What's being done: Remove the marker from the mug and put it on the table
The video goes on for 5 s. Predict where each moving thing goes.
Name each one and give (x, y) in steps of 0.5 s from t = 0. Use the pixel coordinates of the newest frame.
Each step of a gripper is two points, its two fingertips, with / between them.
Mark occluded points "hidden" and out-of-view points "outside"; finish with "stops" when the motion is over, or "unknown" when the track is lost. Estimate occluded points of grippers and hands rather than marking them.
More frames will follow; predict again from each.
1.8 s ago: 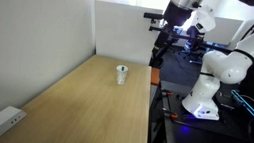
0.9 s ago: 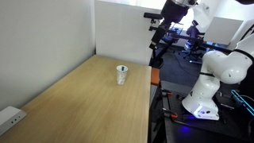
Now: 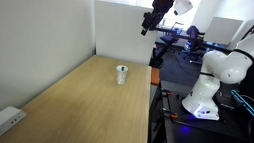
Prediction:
gripper: (151, 30)/(143, 34) (145, 32)/(137, 36) (142, 36)/(131, 39) (140, 39)/(129, 41) (140, 37)/(129, 39) (141, 36)/(129, 36) (137, 44)/(125, 39) (135, 50)/(123, 44) (135, 55)/(124, 48) (135, 56)/(124, 49) (135, 57)/(125, 50)

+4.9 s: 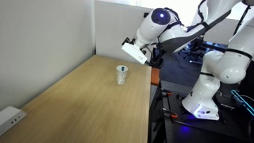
gripper: (135, 57)/(124, 49) (136, 62)/(126, 55) (137, 63)/(127, 57) (136, 63)/(125, 58) (133, 64)/(123, 59) (130, 64)/(120, 59) (129, 65)/(119, 60) (129, 66)/(119, 61) (129, 66)/(121, 61) (129, 65)/(123, 62) (130, 66)/(123, 63)

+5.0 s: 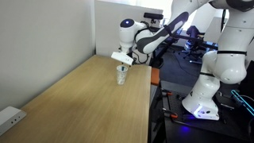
gripper: (130, 66)/(123, 63) (129, 66)/(122, 64) (126, 67)/(121, 65) (126, 67)/(121, 66) (125, 68)/(120, 67) (124, 68)/(120, 67) (124, 69)/(120, 68) (123, 69)/(119, 68) stops

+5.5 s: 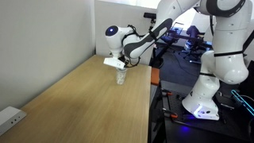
green and white marker: (122, 73) (124, 65) (126, 58) (125, 57) (121, 63) (118, 73) (113, 82) (107, 91) (102, 98) (102, 103) (106, 104)
gripper: (123, 67)/(121, 66) (126, 60)/(123, 60) (127, 53)/(125, 52) (127, 51)/(125, 50) (123, 58)/(120, 57) (120, 67)/(117, 66) (115, 75)/(112, 74) (108, 85)/(105, 85) (103, 89)/(100, 89) (103, 92)/(99, 93) (104, 94)/(101, 94)

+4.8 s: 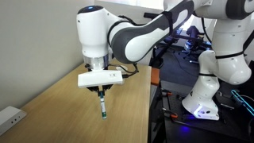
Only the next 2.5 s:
green and white marker: (103, 105) (111, 102) (114, 100) (113, 100) (110, 105) (107, 110)
gripper: (103, 94)/(99, 95) (109, 91)/(106, 92) (111, 91)/(108, 93) (108, 92)/(106, 94) (108, 92)/(102, 97) (110, 88)/(97, 98)

